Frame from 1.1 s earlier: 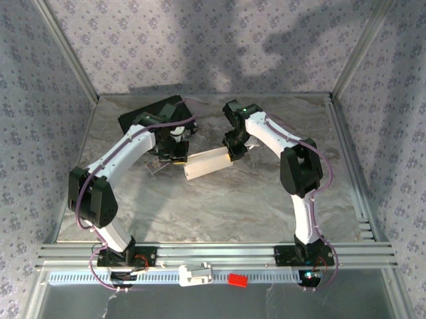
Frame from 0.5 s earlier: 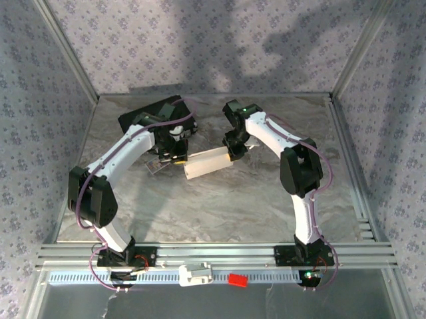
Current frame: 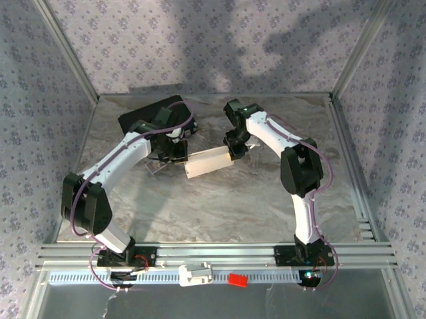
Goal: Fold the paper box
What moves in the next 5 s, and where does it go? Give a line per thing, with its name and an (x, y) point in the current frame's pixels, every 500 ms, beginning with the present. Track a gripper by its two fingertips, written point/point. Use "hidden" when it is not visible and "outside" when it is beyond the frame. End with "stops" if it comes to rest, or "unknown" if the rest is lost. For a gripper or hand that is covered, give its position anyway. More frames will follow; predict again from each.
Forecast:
white paper box: (209, 161) (210, 161) (210, 161) (210, 160) (210, 159) (211, 158) (214, 156) (218, 153) stops
robot's left gripper: (185, 161)/(185, 161) (186, 161)/(186, 161) (185, 160)/(185, 160) (185, 159)/(186, 159) (186, 159)/(187, 159) (187, 159)/(187, 159) (191, 153)/(191, 153) (195, 149)/(195, 149) (190, 152)/(199, 151) (189, 155)/(196, 150) (186, 146)/(192, 138)
robot's right gripper: (228, 153)/(231, 159) (229, 152)/(231, 158) (229, 152)/(231, 158) (229, 152)/(231, 158) (230, 151)/(232, 157) (230, 151)/(233, 156) (226, 135)/(235, 151) (231, 137)/(238, 153) (232, 138)/(236, 146) (230, 137)/(232, 144) (229, 137)/(232, 144)

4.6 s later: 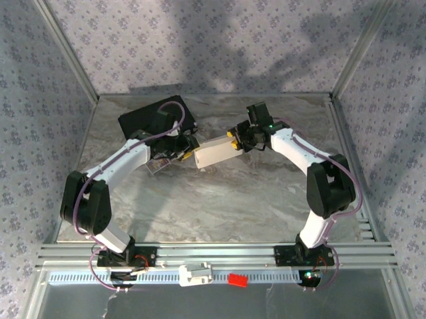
white paper box: (218, 152) (218, 152) (218, 152) (218, 152) (219, 152) (224, 152) (227, 151) (227, 150) (227, 150) (229, 163) (229, 163)
robot's left gripper: (191, 153)/(198, 148) (187, 147)/(193, 139) (190, 153)/(194, 147) (192, 156)/(197, 152) (192, 156)/(197, 153) (197, 154)/(201, 152) (198, 154)/(203, 151) (199, 153)/(203, 151) (199, 153)/(203, 151) (191, 193)/(199, 190) (119, 161)/(142, 148)
robot's right gripper: (229, 137)/(232, 144) (229, 137)/(232, 144) (229, 138)/(232, 144) (230, 141)/(232, 147) (231, 144)/(234, 151) (238, 139)/(244, 149) (251, 135)/(257, 145) (253, 140)/(258, 149) (252, 141)/(257, 149) (268, 166)/(281, 179) (288, 159)/(312, 165)

